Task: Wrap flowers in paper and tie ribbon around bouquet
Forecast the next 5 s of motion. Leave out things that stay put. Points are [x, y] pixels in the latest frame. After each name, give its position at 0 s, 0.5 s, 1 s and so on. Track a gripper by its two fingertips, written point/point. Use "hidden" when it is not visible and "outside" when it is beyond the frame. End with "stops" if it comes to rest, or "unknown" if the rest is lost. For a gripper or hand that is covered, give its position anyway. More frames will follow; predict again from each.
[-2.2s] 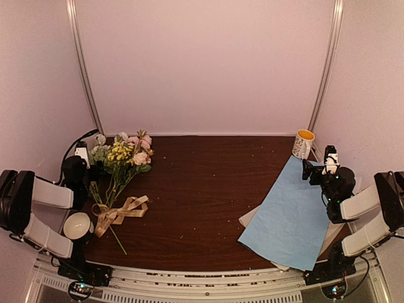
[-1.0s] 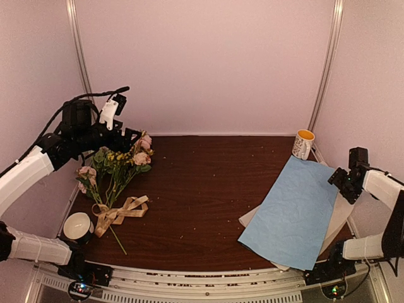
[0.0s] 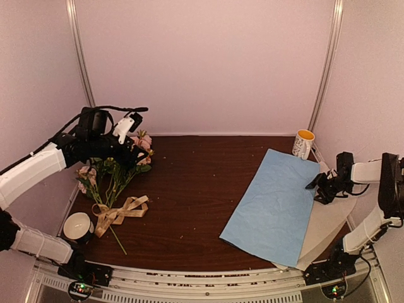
blue wrapping paper: [274, 208] [247, 211] [220, 213] [203, 213] [207, 204] [222, 170] [232, 153] [235, 142] [220, 138] [211, 147] [213, 167]
robot's left gripper: [135, 143]/[148, 155] [184, 186]/[190, 201] [194, 200]/[200, 213] [195, 200]/[200, 213] [189, 188]/[194, 204] [181, 124]/[192, 152] [178, 121]/[189, 151] [183, 142]/[187, 154] [163, 156]/[163, 156] [151, 130]/[151, 130] [159, 138]/[159, 138]
robot's right gripper: [306, 187]/[314, 197] [281, 183]/[288, 191] [255, 189]/[259, 194] [231, 187]/[235, 191] [223, 180]/[223, 180] [233, 102]/[233, 102] [235, 92]/[235, 92] [233, 91]/[233, 91] [227, 86]/[227, 86] [223, 66]/[224, 66] [211, 107]/[218, 108]

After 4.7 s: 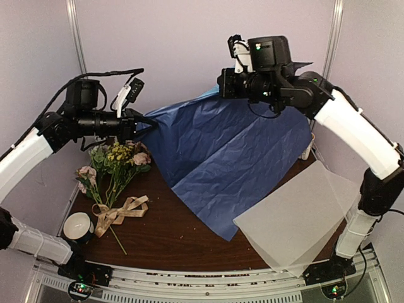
blue wrapping paper: [229, 153] [198, 180] [202, 188] [205, 192] [201, 193] stops
leafy pastel flower bunch: [102, 163] [102, 163] [102, 163] [102, 163] [102, 163] [102, 163] [102, 163] [96, 145] [97, 102] [136, 78] [155, 91]
pink peony stem: [96, 199] [96, 199] [96, 199] [96, 199] [96, 199] [96, 199] [96, 199] [92, 201] [84, 203] stops
tan satin ribbon: [119, 213] [119, 213] [119, 217] [119, 217] [119, 217] [119, 217] [119, 217] [116, 218] [112, 220] stops
robot's left gripper: [156, 125]/[156, 125] [151, 150]/[151, 150] [146, 167]/[146, 167] [151, 182]/[151, 182] [141, 161]/[153, 167] [95, 166]/[103, 164] [99, 180]/[107, 179] [99, 175]/[100, 175] [88, 120]/[89, 120] [147, 104]/[147, 104] [155, 108]/[159, 109]
robot's right gripper: [220, 80]/[220, 80] [219, 125]/[228, 126] [248, 167]/[261, 167] [269, 186]/[284, 184] [282, 178]/[297, 176] [269, 170]/[282, 170] [267, 171]/[281, 170] [266, 170]/[280, 170] [247, 155]/[260, 155] [158, 131]/[164, 130] [159, 131]/[159, 131]

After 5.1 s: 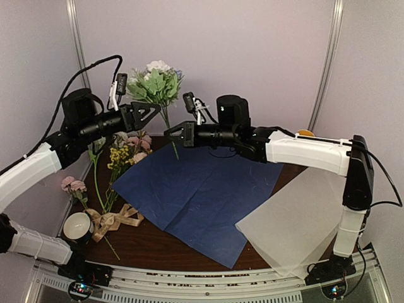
leafy pastel flower bunch: [159, 93] [206, 146] [206, 162] stops
white flower with long light-green stem: [97, 168] [97, 168] [97, 168] [98, 163] [92, 122] [108, 83] [147, 75] [171, 100] [191, 144] [193, 164] [188, 170]
pink peony stem: [84, 203] [84, 203] [84, 203] [84, 203] [85, 203] [85, 203] [85, 203] [85, 203] [85, 203] [85, 203] [82, 195]
robot's left gripper: [149, 109]/[159, 108] [102, 164]/[119, 157] [89, 183]/[103, 177] [100, 180]/[101, 180] [86, 149]/[86, 149] [100, 95]/[101, 95] [162, 102]/[163, 102] [146, 108]/[157, 103] [76, 181]/[94, 167] [73, 204]/[90, 191] [83, 198]/[83, 198]
robot's right gripper: [167, 134]/[167, 134] [207, 177]/[211, 178] [212, 178]/[222, 178] [216, 178]/[227, 178] [217, 172]/[227, 171] [186, 144]/[194, 142] [158, 134]/[165, 133] [175, 141]/[176, 142] [210, 186]/[211, 186] [213, 195]/[219, 193] [212, 194]/[220, 192]

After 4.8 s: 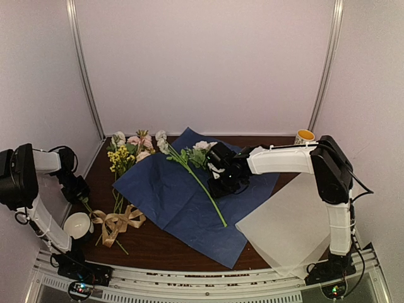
pink peony stem: [85, 203] [77, 183] [77, 105] [114, 81] [150, 97] [190, 136] [199, 172] [184, 180] stops
white rose stem with leaves: [119, 162] [119, 162] [119, 162] [119, 162] [119, 162] [119, 162] [119, 162] [118, 162] [114, 163] [111, 164] [123, 133]
robot's left gripper: [78, 203]/[87, 196] [70, 171]/[71, 170] [78, 106]/[79, 106] [120, 80]/[120, 80] [157, 87]/[157, 87] [124, 107]/[143, 101] [100, 176]/[114, 171] [110, 187]/[119, 184] [114, 189]/[117, 188] [112, 188]/[112, 187] [89, 145]/[89, 144]
robot's right gripper: [212, 195]/[220, 193] [209, 188]/[217, 186] [187, 165]/[195, 162] [161, 142]/[168, 139] [160, 134]/[160, 134] [198, 164]/[198, 164] [208, 179]/[214, 177] [209, 176]/[216, 174] [213, 167]/[220, 165] [215, 167]/[223, 164] [217, 163]/[226, 160]

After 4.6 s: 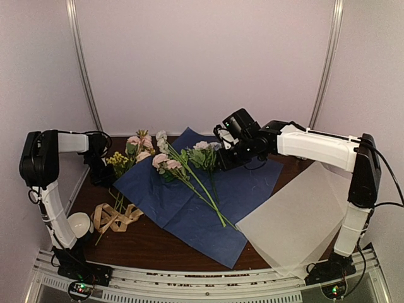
white rose stem with leaves: [110, 164] [127, 122] [145, 80] [160, 71] [170, 116] [177, 141] [181, 154] [185, 167] stops
yellow flower sprig: [117, 171] [117, 172] [116, 173] [116, 173] [116, 173] [116, 172] [115, 171] [114, 169] [107, 159] [93, 121] [146, 79]
robot's left gripper: [110, 187]/[111, 187] [84, 127]/[84, 127] [144, 96]/[144, 96] [169, 98]/[169, 98] [133, 121]/[145, 117] [115, 174]/[128, 167] [114, 182]/[125, 175] [117, 176]/[118, 175] [112, 170]/[113, 169] [96, 130]/[97, 129] [156, 94]/[156, 93]
robot's right gripper: [217, 164]/[225, 162] [216, 161]/[225, 158] [174, 132]/[181, 132] [165, 123]/[166, 123] [197, 156]/[197, 156] [215, 195]/[216, 195] [213, 196]/[221, 193] [212, 190]/[221, 187] [212, 190]/[221, 187] [202, 183]/[211, 180] [168, 132]/[173, 133]

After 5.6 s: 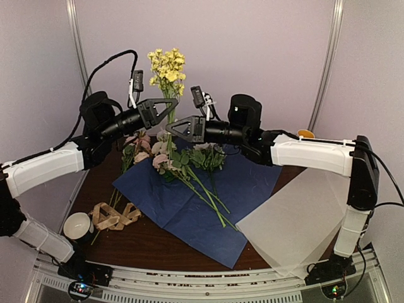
yellow flower sprig: [169, 86] [183, 133] [194, 172] stops
robot's left gripper: [176, 102]/[176, 102] [140, 136]/[154, 129] [116, 191]/[136, 184] [123, 192]/[136, 188] [132, 186]/[132, 186] [139, 167]/[139, 167] [142, 159]/[142, 159] [119, 142]/[135, 144] [148, 167]/[156, 185] [171, 211]/[167, 234] [174, 217]/[168, 237]
robot's right gripper: [167, 128]/[168, 128] [199, 165]/[200, 165] [214, 182]/[226, 181] [271, 173]/[285, 177] [249, 171]/[262, 178] [252, 172]/[263, 178] [254, 158]/[274, 164] [254, 143]/[277, 134] [240, 152]/[257, 141] [219, 193]/[228, 191] [208, 202]/[214, 200]

